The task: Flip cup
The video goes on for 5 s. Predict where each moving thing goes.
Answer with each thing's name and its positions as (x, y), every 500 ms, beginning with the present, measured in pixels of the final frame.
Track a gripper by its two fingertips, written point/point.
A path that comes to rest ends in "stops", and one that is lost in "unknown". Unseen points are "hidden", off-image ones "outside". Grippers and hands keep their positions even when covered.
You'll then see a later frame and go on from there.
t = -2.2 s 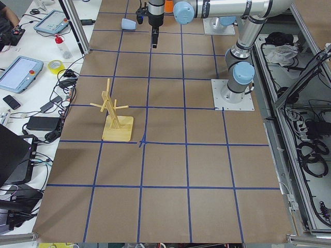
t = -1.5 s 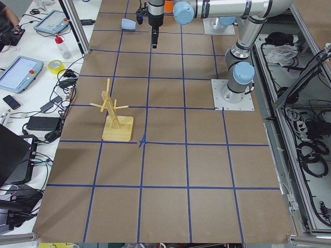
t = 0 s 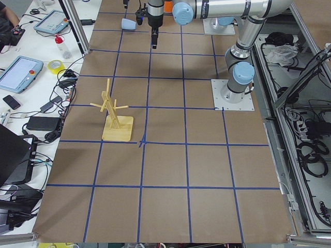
light blue cup: (128, 24) (128, 24) (128, 24) (128, 24) (128, 24) (128, 25) (128, 25) (130, 34) (133, 44) (137, 49) (142, 55)
robot's right gripper: (126, 9)/(128, 2) (124, 15)/(126, 8) (123, 20)/(125, 13) (124, 24)/(126, 17) (125, 28)/(127, 22) (126, 30)/(127, 24) (125, 30)/(126, 24) (128, 40)/(126, 33) (133, 51)/(128, 44) (143, 57)/(135, 51) (147, 60)/(138, 56)

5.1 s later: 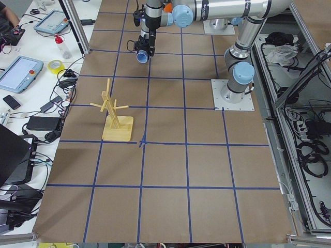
robot's left gripper: (151, 51)/(151, 41) (151, 51)/(152, 41) (151, 51)/(151, 41) (151, 51)/(152, 41) (151, 52)/(152, 41) (151, 52)/(152, 41) (152, 52)/(152, 41) (151, 52)/(152, 41) (152, 53)/(152, 42) (148, 55)/(148, 43) (142, 56)/(141, 43)
robot's right gripper: (148, 60)/(138, 57) (149, 60)/(139, 58) (150, 59)/(140, 57) (150, 59)/(140, 58) (151, 60)/(141, 58) (151, 60)/(141, 58) (151, 60)/(141, 58) (150, 55)/(138, 53) (145, 42)/(133, 37) (145, 18)/(134, 11) (144, 3)/outside

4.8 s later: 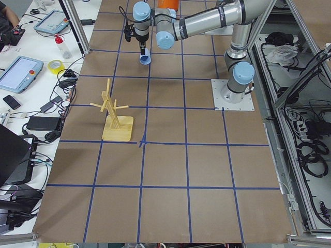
light blue cup: (145, 56) (145, 56) (145, 56) (145, 56) (143, 56) (139, 54) (133, 57) (128, 67) (122, 77) (124, 79) (126, 81)
robot's left gripper: (143, 55)/(142, 43) (142, 59)/(140, 47) (144, 60)/(142, 48) (144, 61)/(142, 50) (143, 57)/(142, 51) (139, 52)/(138, 51) (129, 49)/(129, 48) (121, 59)/(122, 58) (121, 71)/(121, 70) (123, 76)/(123, 75) (125, 77)/(125, 75)
robot's right gripper: (144, 6)/outside outside outside outside outside stops

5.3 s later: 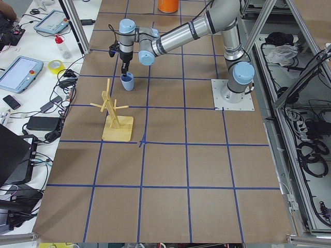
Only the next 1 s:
robot's left gripper: (125, 77)/(126, 72) (130, 66)/(133, 56) (145, 47)/(146, 37)

